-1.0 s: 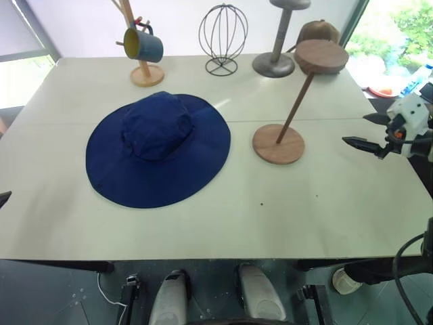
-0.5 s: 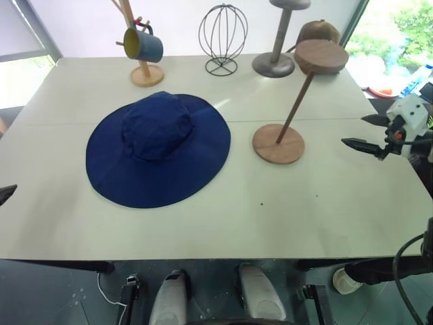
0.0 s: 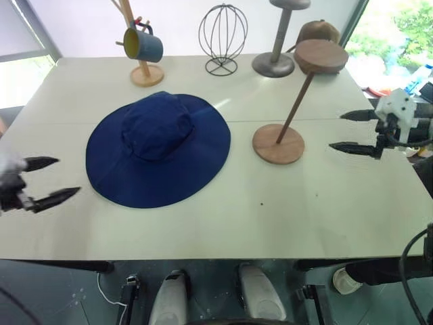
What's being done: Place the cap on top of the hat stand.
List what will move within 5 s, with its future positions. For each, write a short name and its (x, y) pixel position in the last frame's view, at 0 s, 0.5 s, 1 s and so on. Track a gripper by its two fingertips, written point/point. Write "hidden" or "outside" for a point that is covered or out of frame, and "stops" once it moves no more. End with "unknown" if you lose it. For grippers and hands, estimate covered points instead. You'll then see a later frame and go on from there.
navy blue wide-brim hat: (158, 149) (164, 147) (169, 145) (176, 137) (185, 132) (187, 125) (194, 122) (198, 119) (195, 110) (186, 50) (195, 24)
left gripper: (60, 160)/(81, 188) (91, 170)/(98, 203) (114, 164)/(119, 193) (124, 155)/(128, 180) (132, 144)/(136, 170) (131, 125)/(138, 154) (155, 122)/(156, 148) (167, 125)/(165, 136) (163, 120)/(164, 125) (153, 78)/(152, 82) (180, 22)/(179, 26)
right gripper: (340, 116)/(329, 145) (318, 140)/(314, 173) (314, 136)/(312, 171) (318, 134)/(313, 168) (318, 133)/(313, 168) (319, 133)/(312, 168) (318, 129)/(310, 164) (318, 126)/(309, 161) (319, 128)/(309, 162) (341, 118)/(328, 153) (357, 109)/(340, 145)

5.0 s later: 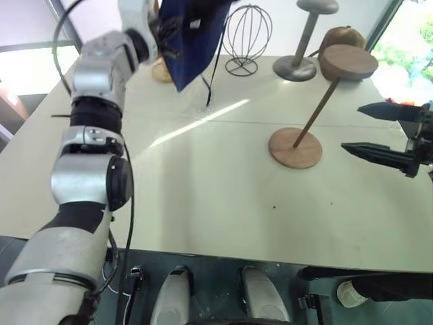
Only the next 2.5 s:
navy blue wide-brim hat: (195, 24) (315, 14) (342, 62) (321, 116) (319, 117) (326, 120)
left gripper: (180, 22)/(179, 26) (233, 0)/(233, 2) (261, 41)/(260, 46) (257, 100)/(254, 107) (251, 110)/(247, 123) (248, 112)/(239, 134)
right gripper: (357, 109)/(340, 145) (409, 103)/(384, 135) outside outside outside outside

